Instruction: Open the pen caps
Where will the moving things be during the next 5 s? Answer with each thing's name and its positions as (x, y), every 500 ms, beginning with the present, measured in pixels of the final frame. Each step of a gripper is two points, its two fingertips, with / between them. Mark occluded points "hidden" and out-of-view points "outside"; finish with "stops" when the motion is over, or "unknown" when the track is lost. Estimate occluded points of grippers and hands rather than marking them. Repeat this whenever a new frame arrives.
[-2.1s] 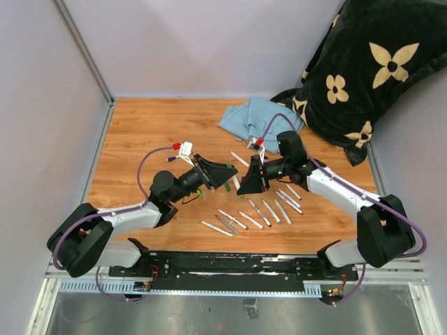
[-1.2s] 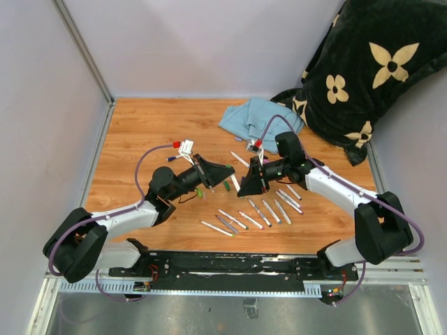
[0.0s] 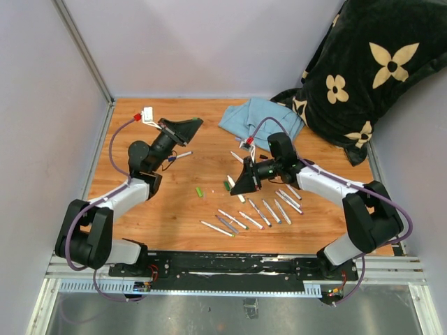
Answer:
white pen with green tip: (236, 189) (243, 183) (246, 181) (246, 181) (246, 180) (248, 179) (239, 167) (229, 166) stops
green pen cap: (196, 119) hidden hidden (212, 150) stops
robot's left gripper: (200, 120)/(201, 120) (209, 154)/(209, 153) (210, 153)/(211, 153) (208, 155)/(213, 151) (200, 141)/(206, 138) (176, 162)/(193, 160) (179, 167)/(195, 166) (176, 177)/(192, 175) (176, 180)/(191, 177) (174, 165)/(192, 165) (169, 144)/(190, 150)
robot's right gripper: (230, 192)/(231, 192) (239, 184)/(240, 183) (241, 183)/(242, 182) (242, 183)/(242, 182) (242, 184)/(243, 183) (244, 182)/(244, 180) (238, 170)/(239, 169) (227, 169)/(228, 168) (225, 168)/(229, 164) (239, 158)/(242, 153) (256, 176)/(257, 170)

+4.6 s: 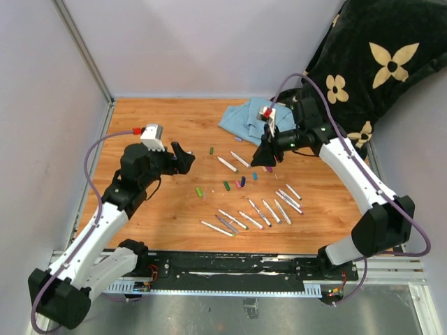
white pen with blue tip: (182, 156) hidden (182, 156) (181, 156) (181, 158) (181, 158) (182, 149) (235, 183) hidden hidden hidden
dark blue pen cap: hidden hidden (171, 159) (172, 160) (174, 165) (175, 169) (177, 160) (225, 194) (237, 204) (241, 206) (241, 192)
robot's left gripper: (174, 155)/(194, 156) (167, 147)/(188, 155) (170, 147)/(181, 151) (179, 156)/(186, 159) (180, 158)/(182, 159) (178, 164)/(180, 164) (180, 155)/(181, 155) (233, 188)/(233, 189) (247, 202)/(247, 202) (246, 199)/(250, 202) (223, 165)/(235, 178)
robot's right gripper: (250, 164)/(252, 158) (256, 175)/(257, 169) (259, 172)/(260, 167) (259, 173)/(259, 168) (259, 173)/(259, 168) (259, 173)/(259, 169) (260, 175)/(259, 169) (263, 207)/(257, 180) (259, 204)/(252, 191) (253, 197)/(253, 196) (256, 189)/(255, 187)

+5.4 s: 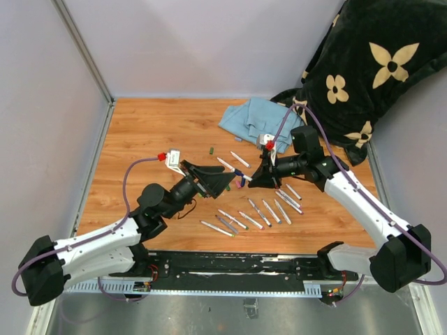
white pen with blue tip: (249, 179) (249, 179) (249, 177) (249, 174) (241, 170) (237, 168) (242, 175) (245, 176) (246, 174) (243, 172) (241, 177)
dark blue pen cap: (238, 172) (237, 172) (240, 170) (238, 167) (231, 163) (226, 162) (230, 167) (233, 169) (236, 168) hidden hidden
robot's left gripper: (224, 167)/(234, 172) (233, 164)/(240, 164) (238, 165)/(242, 164) (239, 164)/(241, 163) (226, 154)/(227, 153) (223, 151)/(224, 151) (220, 142)/(223, 139) (238, 160)/(242, 157) (241, 160)/(242, 159) (229, 143)/(230, 142) (198, 132)/(199, 131)
robot's right gripper: (248, 184)/(248, 182) (246, 184)/(246, 182) (247, 182)/(248, 181) (247, 180)/(248, 179) (240, 170)/(240, 168) (235, 169)/(235, 168) (239, 183)/(240, 182) (244, 178)/(244, 177) (244, 178)/(245, 177) (242, 174)/(243, 173) (242, 183)/(243, 182)

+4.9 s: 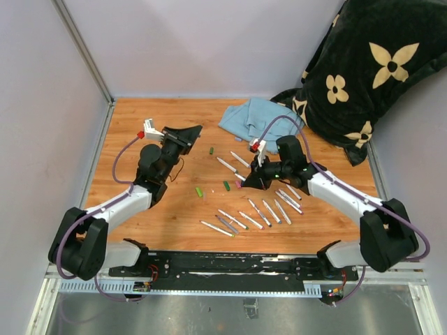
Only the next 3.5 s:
white pen with blue tip: (244, 179) (218, 166) (221, 169) (221, 172) stops
robot's left gripper: (200, 127)/(200, 126) (195, 156)/(196, 154) (199, 159)/(201, 158) (197, 160)/(203, 156) (185, 129)/(203, 124) (173, 99)/(194, 106) (167, 100)/(189, 110) (171, 105)/(192, 115)
robot's right gripper: (243, 183)/(244, 182) (218, 169)/(219, 169) (220, 173)/(222, 172) (221, 172)/(225, 170) (246, 156)/(255, 138) (293, 138)/(317, 114) (307, 125)/(339, 108) (312, 125)/(345, 111)

